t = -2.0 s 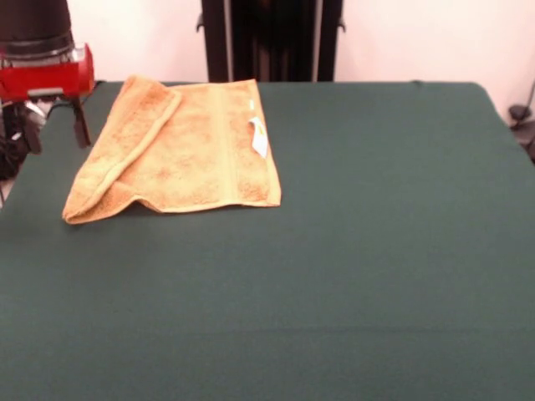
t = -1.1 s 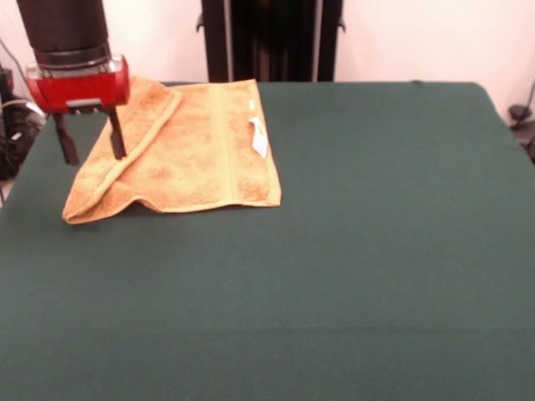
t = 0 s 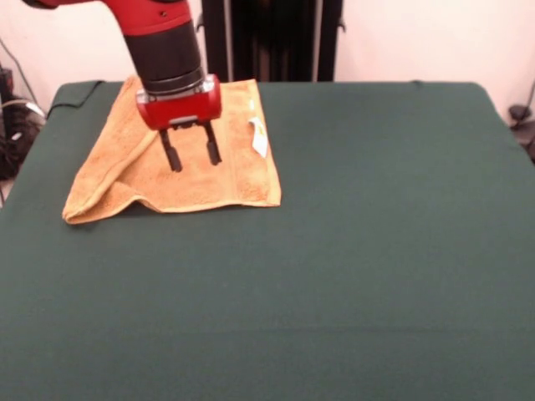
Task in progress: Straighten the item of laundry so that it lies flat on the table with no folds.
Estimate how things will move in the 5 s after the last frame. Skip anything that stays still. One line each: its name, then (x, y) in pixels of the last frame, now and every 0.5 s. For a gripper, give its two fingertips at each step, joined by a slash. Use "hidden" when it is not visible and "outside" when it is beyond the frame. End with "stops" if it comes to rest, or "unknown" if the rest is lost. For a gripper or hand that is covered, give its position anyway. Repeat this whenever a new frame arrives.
orange towel: (183, 150) (183, 150) (184, 151) (185, 151) (187, 154) (188, 155) (188, 155) (189, 158) (202, 167) (238, 187) (279, 203)
gripper: (215, 162)/(186, 167) (224, 154)/(197, 158) (233, 163)/(207, 168) (233, 164)/(207, 169) (217, 172)/(217, 172) (217, 172)/(217, 172) (217, 174)/(217, 174) (218, 176)/(218, 176) (230, 184)/(230, 184) (288, 205)/(288, 205) (347, 209)/(347, 209)

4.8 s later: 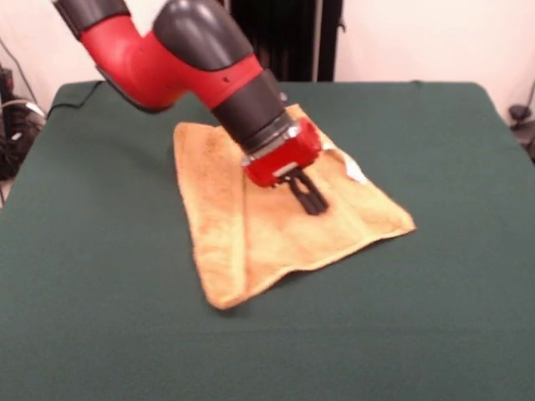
orange towel: (270, 200) (291, 206) (300, 209) (297, 207) (262, 202) (224, 191) (213, 185) stops
gripper: (324, 209)/(324, 209) (371, 204)/(361, 210) (387, 199)/(360, 212) (377, 199)/(349, 210) (313, 189)/(284, 195) (222, 169)/(193, 169) (178, 161)/(149, 158) (166, 158)/(137, 155) (147, 149)/(119, 145) (170, 140)/(143, 137) (193, 136)/(166, 135)

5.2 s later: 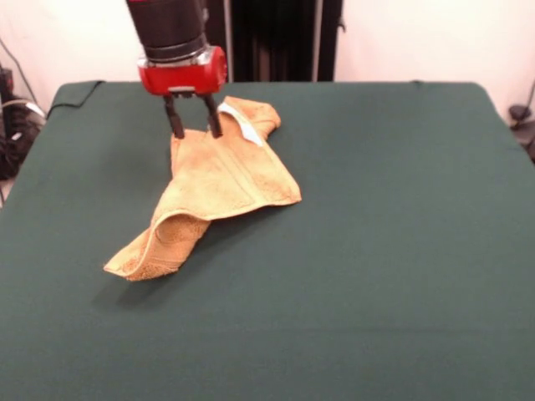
orange towel: (213, 185) (213, 185) (226, 185) (230, 186) (231, 188) (233, 190) (245, 201) (257, 209) (263, 212) (263, 213) (268, 214)
gripper: (219, 135)/(192, 136) (249, 143)/(223, 145) (269, 170)/(243, 173) (271, 172)/(245, 175) (272, 173)/(247, 177) (275, 174)/(249, 179) (301, 185)/(276, 192) (319, 205)/(316, 206) (327, 211)/(327, 211) (328, 212)/(328, 212) (332, 214)/(332, 214)

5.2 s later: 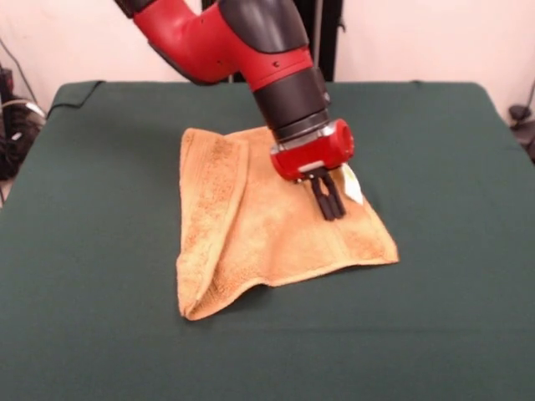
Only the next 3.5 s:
orange towel: (270, 215) (301, 219) stops
gripper: (338, 214)/(338, 214) (394, 213)/(394, 213) (465, 198)/(465, 198) (475, 189)/(475, 189) (367, 167)/(367, 167) (287, 98)/(287, 98) (248, 34)/(248, 34) (182, 56)/(182, 56)

